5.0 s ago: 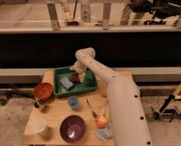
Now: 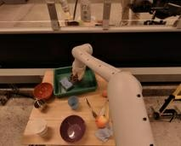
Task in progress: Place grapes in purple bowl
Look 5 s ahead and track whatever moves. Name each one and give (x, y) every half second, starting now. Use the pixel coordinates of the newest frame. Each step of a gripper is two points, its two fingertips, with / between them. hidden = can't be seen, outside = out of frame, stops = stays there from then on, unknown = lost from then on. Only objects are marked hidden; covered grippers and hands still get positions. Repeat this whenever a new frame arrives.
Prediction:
bunch of dark red grapes: (75, 78) (76, 77) (75, 76) (74, 76) (75, 74) (75, 72) (74, 74) (73, 75) (72, 77) (72, 79) (71, 80)
robot's right gripper: (78, 77)/(74, 73) (80, 77)/(74, 73) (81, 77)/(74, 72) (80, 77)/(74, 72) (76, 71)/(76, 70) (76, 68)/(75, 67) (77, 64)/(76, 64) (79, 65)/(78, 64) (76, 69)/(74, 68) (75, 72)/(73, 71) (74, 75)/(73, 75)

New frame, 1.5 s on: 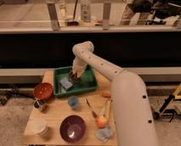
bunch of dark red grapes: (74, 76) (75, 74) (75, 72) (74, 74) (73, 75) (72, 77) (72, 79) (71, 80) (70, 84) (69, 87) (68, 90)
robot's right gripper: (80, 77)/(74, 72) (76, 71)/(76, 70) (76, 68)/(75, 67) (77, 64)/(76, 64) (79, 65)/(78, 64) (76, 69)/(74, 68) (75, 72)/(73, 71) (74, 75)/(73, 75) (71, 81)/(70, 80) (69, 86)/(68, 86) (69, 90)/(68, 90)

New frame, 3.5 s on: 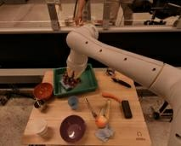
bunch of dark red grapes: (71, 80) (70, 84) (69, 87) (68, 90) (66, 94) (65, 97) (64, 100) (63, 103) (62, 107) (61, 110) (59, 113)
robot's right gripper: (74, 75)/(73, 75) (71, 81)/(70, 80) (69, 86)/(68, 86) (69, 90)/(68, 90) (68, 94)/(67, 94) (70, 98)/(68, 97) (69, 101)/(67, 100) (67, 103)/(66, 103) (67, 106)/(65, 106) (64, 108)/(63, 108) (62, 109)/(60, 109)

